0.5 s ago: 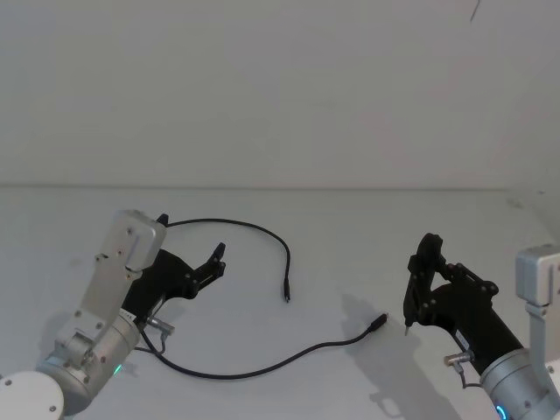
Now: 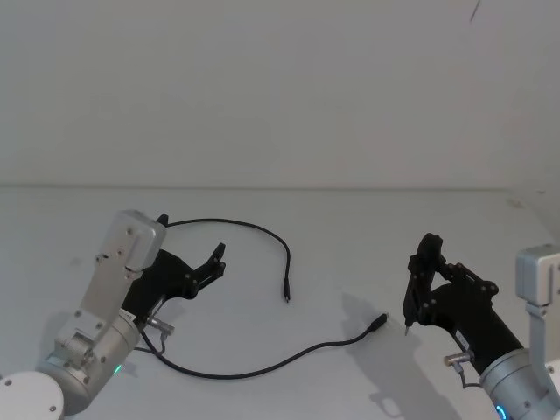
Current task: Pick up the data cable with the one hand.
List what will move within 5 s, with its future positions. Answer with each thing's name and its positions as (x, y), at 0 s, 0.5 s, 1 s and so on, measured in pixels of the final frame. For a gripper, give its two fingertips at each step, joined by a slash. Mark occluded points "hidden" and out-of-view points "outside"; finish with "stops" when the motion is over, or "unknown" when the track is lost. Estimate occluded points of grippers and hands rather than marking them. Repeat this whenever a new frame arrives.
robot's left gripper: (168, 214)/(223, 244) (168, 214)/(223, 244) (168, 214)/(223, 244) (185, 223)/(237, 257) (216, 249)/(259, 293) (247, 282)/(285, 328) (264, 299)/(300, 343) (278, 314)/(312, 358) (289, 320)/(322, 364) (299, 329)/(320, 357) (305, 340)/(311, 347)

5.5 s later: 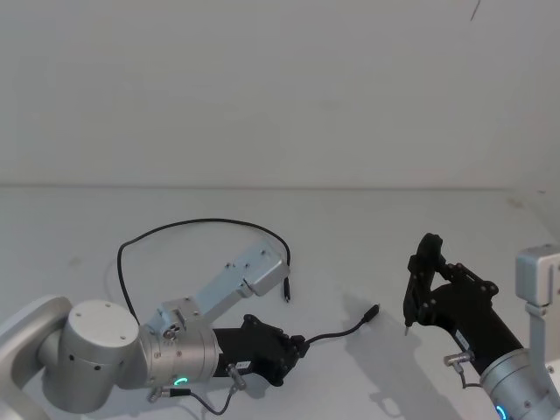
black data cable: (227, 296) (227, 292) (228, 281) (228, 269) (229, 264) stops
black electric screwdriver: (420, 280) (436, 242) (457, 198) (462, 184) (464, 165) (461, 159) (454, 162) (448, 165) stops
robot's left gripper: (306, 342)/(309, 345) (310, 332)/(313, 335) (309, 309)/(311, 313) (304, 286)/(306, 291) (303, 280)/(304, 284) stops
robot's right gripper: (415, 256)/(432, 251) (433, 216)/(451, 212) (457, 168)/(475, 165) (462, 158)/(479, 156) (466, 136)/(483, 133) (455, 138)/(471, 135) (447, 144)/(462, 140) (449, 140)/(464, 137) stops

